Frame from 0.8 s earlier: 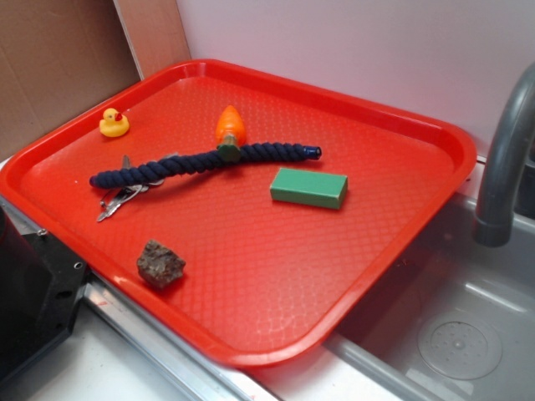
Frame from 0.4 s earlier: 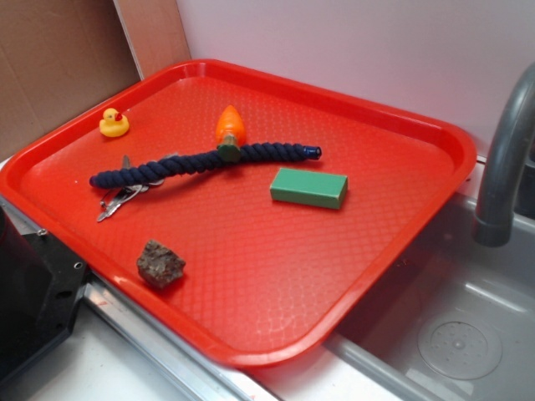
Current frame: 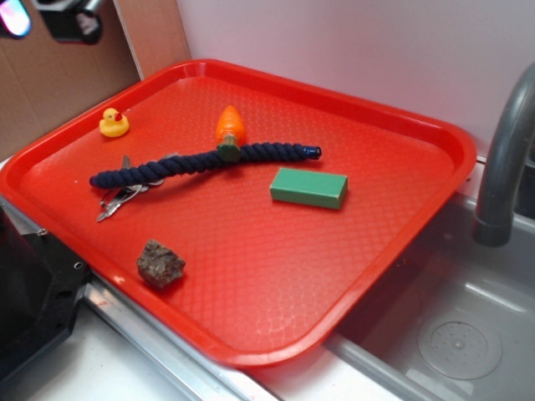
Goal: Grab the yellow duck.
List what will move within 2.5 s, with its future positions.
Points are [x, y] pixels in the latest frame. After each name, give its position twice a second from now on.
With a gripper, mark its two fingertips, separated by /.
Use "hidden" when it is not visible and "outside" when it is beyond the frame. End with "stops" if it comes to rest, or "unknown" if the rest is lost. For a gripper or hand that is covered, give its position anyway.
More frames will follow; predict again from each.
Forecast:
yellow rubber duck: [114, 124] [114, 124] [114, 124] [124, 121] [119, 119] [111, 65]
black robot gripper: [17, 30]/[70, 33] [52, 87]/[106, 72] [73, 119]/[125, 104] [97, 129]/[149, 117] [98, 122]/[141, 114] [92, 62]/[129, 63]

